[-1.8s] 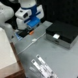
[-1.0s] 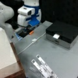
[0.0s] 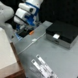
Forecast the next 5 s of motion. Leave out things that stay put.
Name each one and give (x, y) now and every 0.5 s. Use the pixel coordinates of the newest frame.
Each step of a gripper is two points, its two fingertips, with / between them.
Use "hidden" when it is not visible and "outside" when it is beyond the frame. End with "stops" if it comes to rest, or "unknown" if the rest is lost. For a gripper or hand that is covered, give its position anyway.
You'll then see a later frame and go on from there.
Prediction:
white spiral notebook: (1, 51) (1, 51) (1, 51) (1, 51) (1, 51) (1, 51) (1, 51) (1, 51) (2, 50) (9, 46) (20, 41)
gripper: (18, 31)/(24, 32) (17, 29)/(20, 33) (12, 30)/(15, 34) (3, 33)/(8, 35) outside/(3, 38) (1, 34)/(6, 37) outside/(5, 39) (1, 37)/(3, 39) (3, 38)/(3, 38) (11, 34)/(11, 34) (23, 28)/(23, 29)

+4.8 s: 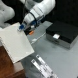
white spiral notebook: (16, 42) (27, 40) (36, 41) (39, 48) (39, 55) (38, 60) (38, 62) (38, 64) (39, 65) stops
gripper: (18, 30)/(18, 31) (29, 27)/(28, 27) (37, 29)/(36, 29) (39, 36)/(39, 37) (39, 44)/(39, 44) (38, 50)/(37, 50) (38, 51)/(37, 52) (38, 53)/(37, 53) (38, 53)/(37, 54) (40, 53)/(36, 54) (42, 47)/(37, 49)

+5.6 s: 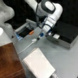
gripper: (40, 38)/(38, 40) (37, 33)/(38, 34) (36, 31)/(40, 30) (30, 32)/(36, 29) (24, 31)/(30, 28) (24, 31)/(30, 27) (26, 32)/(32, 28) (26, 33)/(32, 29) (28, 33)/(32, 30) (30, 33)/(30, 33) (31, 35)/(31, 35)

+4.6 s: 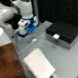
gripper: (30, 34)/(30, 33) (31, 36)/(31, 36) (32, 38)/(32, 38) (33, 40)/(33, 40) (33, 41)/(33, 41) (34, 42)/(34, 42) (33, 40)/(33, 40) (31, 37)/(32, 37) (31, 33)/(31, 33) (33, 29)/(33, 29) (35, 28)/(35, 28)

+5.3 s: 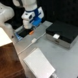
gripper: (35, 29)/(38, 26) (36, 29)/(42, 23) (42, 28)/(47, 21) (47, 31)/(52, 23) (47, 37)/(52, 28) (49, 41)/(54, 32) (51, 41)/(56, 32) (53, 42)/(57, 33) (53, 42)/(56, 33) (53, 40)/(56, 31) (54, 38)/(58, 30)

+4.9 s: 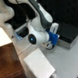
black box lid with white tab: (64, 30) (64, 30) (64, 30) (64, 30) (64, 29) (65, 28) (66, 25) (67, 23) (69, 21) (70, 19) (71, 18)
gripper: (54, 38)/(58, 30) (55, 37)/(58, 32) (56, 36)/(57, 35) (56, 36)/(57, 34) (57, 35)/(58, 34) (58, 31)/(58, 30) (59, 25)/(59, 24) (61, 21)/(62, 20) (63, 17)/(64, 16) (65, 14)/(66, 13) (68, 10)/(68, 9)

